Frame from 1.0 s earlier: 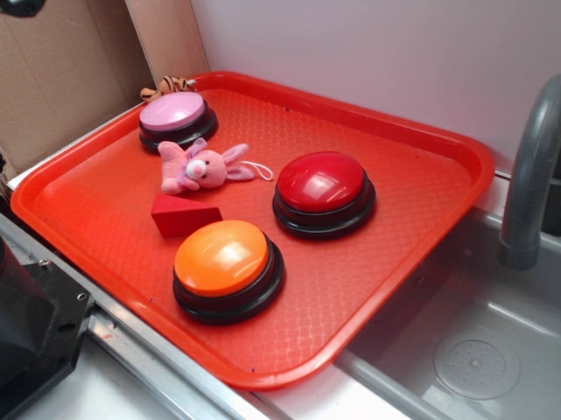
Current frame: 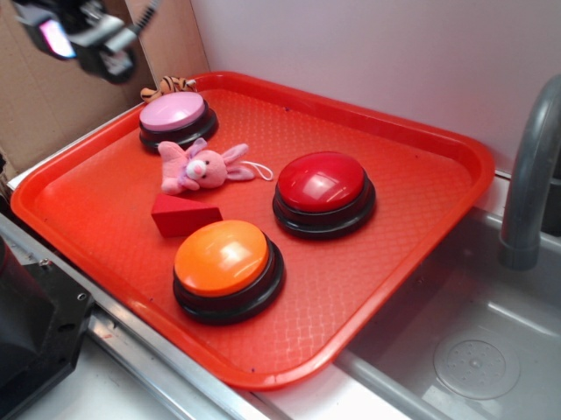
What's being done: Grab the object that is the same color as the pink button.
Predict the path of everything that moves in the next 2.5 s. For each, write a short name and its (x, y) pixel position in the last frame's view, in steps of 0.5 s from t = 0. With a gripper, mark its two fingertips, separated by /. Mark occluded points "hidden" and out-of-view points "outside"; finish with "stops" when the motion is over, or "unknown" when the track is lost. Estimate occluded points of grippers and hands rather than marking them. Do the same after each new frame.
pink plush bunny: (201, 167) (201, 167) (201, 167) (192, 169) (177, 172) (151, 91)
robot's right gripper: (77, 62)/(121, 79) (145, 101)/(185, 126) (179, 143)/(214, 171) (195, 165)/(225, 193) (189, 169)/(209, 186) (165, 97)/(190, 107)

